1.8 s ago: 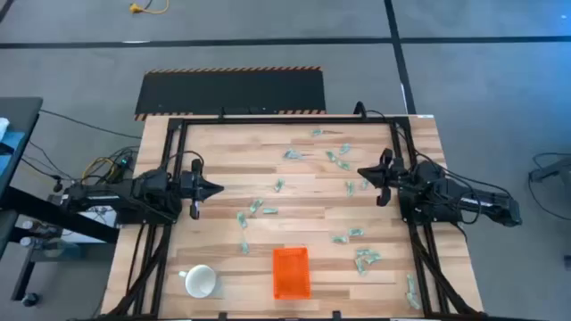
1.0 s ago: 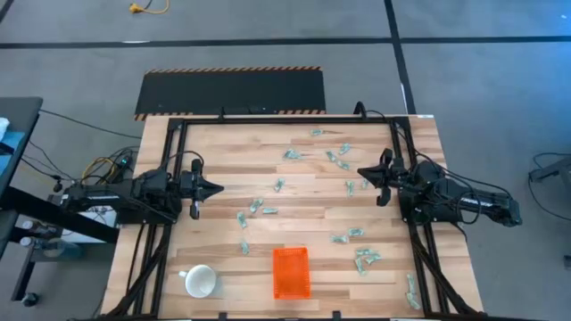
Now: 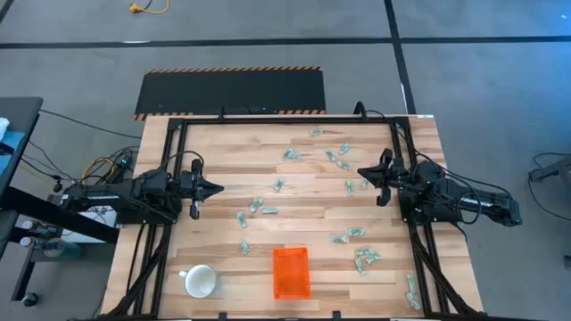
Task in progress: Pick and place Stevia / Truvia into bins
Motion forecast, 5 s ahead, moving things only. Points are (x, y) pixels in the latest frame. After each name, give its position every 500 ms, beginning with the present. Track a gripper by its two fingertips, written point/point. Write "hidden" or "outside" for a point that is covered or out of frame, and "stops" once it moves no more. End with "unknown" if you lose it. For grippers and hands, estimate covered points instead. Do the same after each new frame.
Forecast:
robot's left gripper: (224, 189)/(224, 189) (224, 189)/(224, 189) (224, 187)/(224, 187) (215, 177)/(215, 177) (197, 167)/(197, 167) (211, 173)/(211, 173) (214, 179)/(214, 180) (217, 181)/(217, 186) stops
robot's right gripper: (357, 171)/(357, 171) (357, 171)/(357, 171) (357, 171)/(357, 171) (360, 166)/(360, 166) (395, 160)/(395, 160) (329, 187)/(329, 187) (312, 222)/(312, 222) (304, 246)/(304, 246) (302, 245)/(302, 240) (297, 251)/(297, 240) (297, 253)/(296, 245)

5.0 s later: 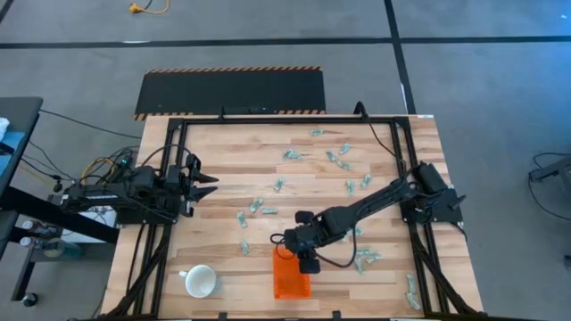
orange plastic basket: (291, 273) (293, 252) (294, 230) (295, 217) stops
robot's right gripper: (297, 253)/(296, 245) (297, 237)/(297, 234) (301, 206)/(301, 205) (299, 197)/(299, 192) (321, 163)/(325, 158) (337, 161)/(341, 157) (343, 163)/(347, 158) (343, 166)/(346, 161) (340, 168)/(343, 163) stops

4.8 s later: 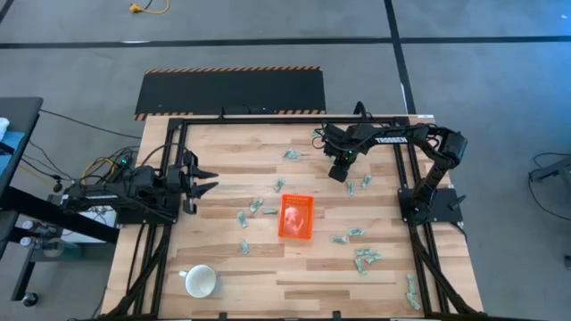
robot's left gripper: (218, 175)/(219, 182) (215, 169)/(216, 175) (220, 174)/(220, 180) (224, 177)/(224, 183) (241, 177)/(242, 183) (255, 199)/(255, 204) (254, 202)/(255, 208) (253, 204)/(254, 211) (253, 206)/(253, 206) (267, 193)/(267, 193) (288, 211)/(288, 211)
robot's right gripper: (339, 165)/(340, 163) (334, 164)/(334, 164) (300, 187)/(300, 186) (299, 198)/(300, 193) (314, 179)/(316, 173) (330, 188)/(333, 182) (332, 191)/(335, 185) (331, 191)/(334, 185) (331, 191)/(334, 185) (338, 197)/(342, 191) (349, 210)/(352, 204)

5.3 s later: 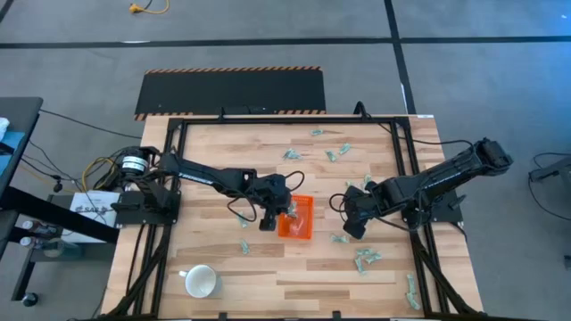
green sweetener packet: (339, 239) (339, 239) (339, 239) hidden hidden hidden hidden (302, 216) stops
robot's left gripper: (288, 212)/(288, 212) (283, 207)/(282, 215) (266, 210)/(264, 219) (266, 207)/(265, 215) (267, 206)/(265, 215) (263, 196)/(262, 205) (260, 197)/(259, 206) (246, 208)/(245, 216) (241, 213)/(238, 220) stops
robot's right gripper: (351, 217)/(354, 211) (354, 227)/(357, 221) (343, 234)/(345, 228) (341, 241)/(343, 235) (340, 242)/(342, 236) (340, 237)/(340, 237) (317, 220)/(317, 219) (305, 213)/(306, 212) (306, 216)/(306, 208) (311, 217)/(312, 209) (339, 217)/(341, 212)

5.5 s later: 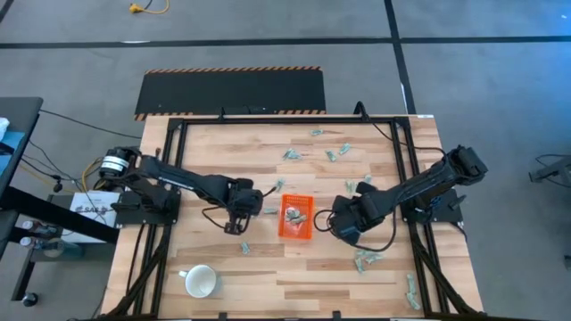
robot's left gripper: (248, 212)/(248, 212) (284, 209)/(284, 209) (290, 209)/(290, 209) (294, 211)/(293, 214) (280, 206)/(277, 214) (262, 208)/(260, 217) (262, 208)/(260, 217) (259, 207)/(258, 216) (256, 202)/(254, 211) (261, 215)/(258, 224) (264, 214)/(261, 223)
robot's right gripper: (351, 214)/(353, 209) (361, 217)/(363, 211) (361, 224)/(363, 219) (360, 224)/(363, 219) (360, 231)/(363, 220) (356, 236)/(359, 224) (358, 235)/(361, 225) (358, 228)/(359, 227) (350, 224)/(350, 223) (311, 217)/(311, 216) (303, 216)/(304, 212)

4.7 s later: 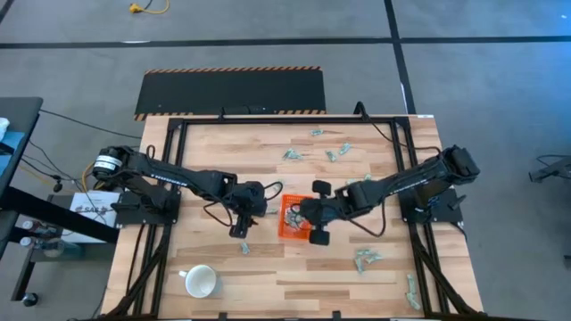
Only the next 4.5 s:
green sweetener packet: (298, 219) (295, 227) stops
robot's right gripper: (304, 217)/(305, 215) (307, 219)/(307, 213) (350, 234)/(352, 227) (361, 251)/(364, 242) (364, 255)/(366, 243) (363, 255)/(364, 244) (362, 247)/(362, 244) (353, 233)/(354, 232) (310, 212)/(310, 212) (295, 210)/(295, 208)

